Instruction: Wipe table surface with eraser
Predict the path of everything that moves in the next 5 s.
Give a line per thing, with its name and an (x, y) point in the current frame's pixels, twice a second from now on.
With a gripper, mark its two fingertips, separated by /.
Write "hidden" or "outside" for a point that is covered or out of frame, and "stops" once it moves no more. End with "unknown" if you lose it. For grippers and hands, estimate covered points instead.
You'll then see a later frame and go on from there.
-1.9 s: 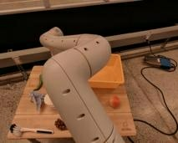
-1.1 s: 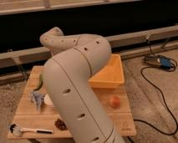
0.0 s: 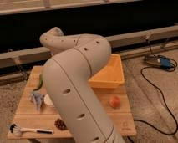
robot's right gripper: (54, 68)/(71, 62) (54, 68)/(70, 60) (56, 70)/(68, 58) (54, 70)/(64, 57) (55, 69)/(65, 57) (56, 67)/(66, 57) (55, 70)/(65, 60) (55, 72)/(66, 63) (52, 76)/(63, 67) (56, 74)/(61, 70) (58, 70)/(59, 70)

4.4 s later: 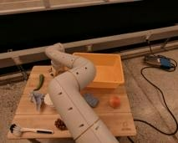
wooden block eraser: (57, 73) (56, 72) (55, 71) (55, 71) (55, 78) (56, 85) (58, 90) (58, 90) (62, 101) (68, 112) (78, 125)
robot's right gripper: (55, 75)/(62, 69) (58, 71)/(59, 70) (56, 67)/(56, 66) (50, 65)/(51, 64) (53, 71)/(53, 71) (56, 83)/(57, 83) (58, 88)/(59, 87) (58, 88)/(59, 88) (56, 99)/(57, 98) (68, 107)/(69, 106) (78, 121)/(79, 120)

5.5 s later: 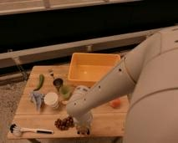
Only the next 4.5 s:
wooden block eraser: (83, 130) (78, 130) (72, 130) (67, 130) (71, 130) (81, 130) hidden (72, 128) (73, 125) (73, 124)
bunch of dark red grapes: (65, 123) (61, 123) (58, 124) (54, 125) stops
robot's right gripper: (84, 126)/(85, 125) (84, 129)/(86, 129) (76, 128)/(77, 128) (66, 126)/(68, 126) (69, 128)/(70, 128) (84, 129)/(86, 129) (85, 128)/(86, 128) (74, 126)/(76, 126) (72, 122)/(74, 122) (73, 121)/(75, 121)

